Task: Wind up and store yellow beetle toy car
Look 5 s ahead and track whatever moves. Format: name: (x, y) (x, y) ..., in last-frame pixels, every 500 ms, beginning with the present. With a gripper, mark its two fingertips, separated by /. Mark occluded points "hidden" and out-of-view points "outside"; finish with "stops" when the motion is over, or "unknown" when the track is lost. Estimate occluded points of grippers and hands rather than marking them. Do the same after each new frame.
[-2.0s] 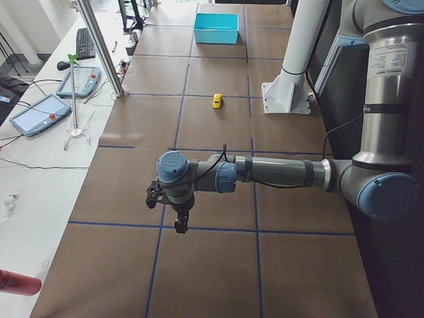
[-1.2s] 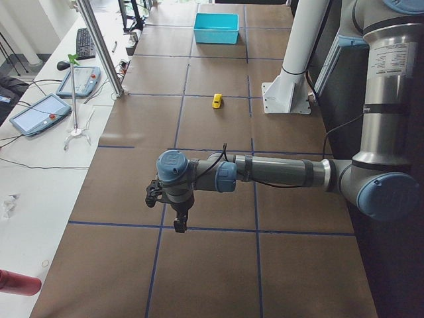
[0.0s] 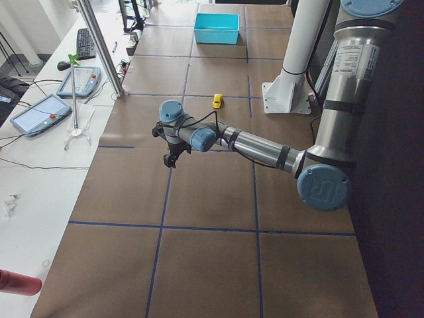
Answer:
yellow beetle toy car: (217, 101) (217, 101) (217, 101) (217, 101) (217, 101) (217, 101) (217, 101) (216, 101) (215, 100) (206, 93) (200, 89)
robot's left gripper: (175, 167)/(189, 154) (187, 122)/(203, 114) (202, 85)/(216, 80) (208, 72)/(223, 68) (211, 77)/(226, 78) (209, 84)/(224, 86) (211, 91)/(225, 94) (212, 95)/(226, 97) (213, 96)/(221, 98) (203, 86)/(210, 88) (197, 84)/(205, 85)

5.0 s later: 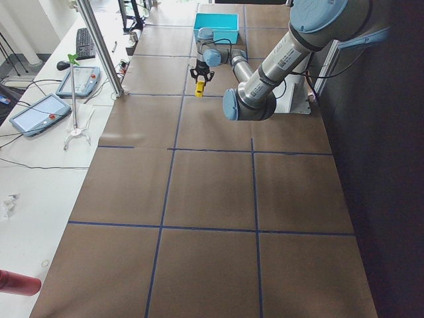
yellow beetle toy car: (199, 89) (201, 90) (203, 91) (204, 92) (202, 92) (201, 93) (201, 94) (201, 95) (202, 98) (203, 101) (204, 104)
robot's left gripper: (197, 84)/(205, 85) (200, 86)/(207, 87) (202, 87)/(210, 88) (200, 87)/(208, 88) (199, 87)/(207, 88) (199, 87)/(207, 87) (199, 88)/(207, 89) (198, 91)/(206, 91) (199, 94)/(207, 94) (200, 97)/(208, 97) (201, 101)/(209, 101)

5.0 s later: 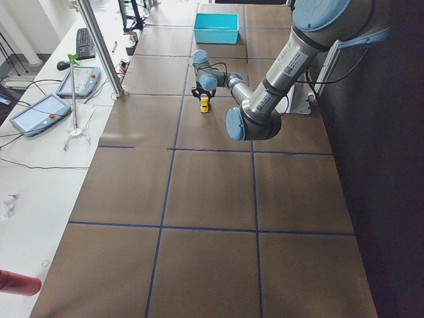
yellow beetle toy car: (204, 105) (204, 107) (205, 109) (208, 86) (211, 63) (213, 47) stops
robot's left gripper: (201, 101)/(209, 101) (202, 104)/(210, 104) (202, 105)/(210, 106) (199, 104)/(213, 105) (199, 104)/(213, 105) (198, 105)/(212, 106) (192, 109)/(207, 109) (188, 120)/(203, 119) (187, 140)/(204, 137) (190, 169)/(208, 160) (190, 207)/(205, 189)
robot's right gripper: outside outside outside outside outside outside outside outside (210, 3)/outside (214, 18)/(207, 13) (216, 28)/(205, 24)

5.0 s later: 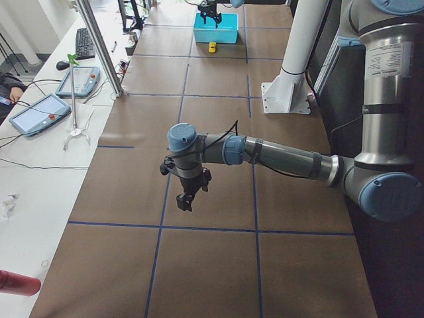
yellow beetle toy car: (213, 47) (213, 47) (213, 47) (213, 47) (212, 47) (211, 45) (216, 30) (218, 20) (218, 22) (217, 25) hidden
robot's left gripper: (191, 209)/(205, 191) (198, 236)/(205, 212) (198, 236)/(203, 211) stops
robot's right gripper: (216, 28)/(205, 25) (220, 35)/(208, 33) (220, 40)/(208, 39) (219, 45)/(207, 44) (218, 47)/(207, 46) (214, 47)/(209, 46) (216, 35)/(211, 34) (222, 20)/(216, 19) (223, 20)/(217, 19) (220, 27)/(215, 26) (217, 32)/(212, 31)

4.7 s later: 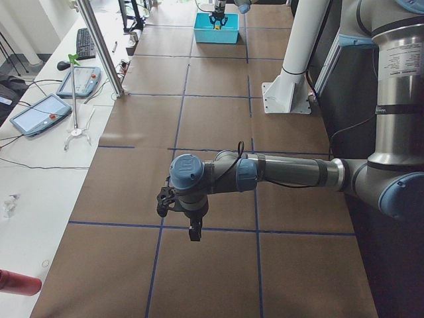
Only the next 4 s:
robot's right gripper: (219, 30)/(213, 29) (218, 32)/(212, 32) (218, 33)/(212, 32) (222, 30)/(211, 29) (224, 15)/(213, 13) (222, 4)/(215, 0) outside stops

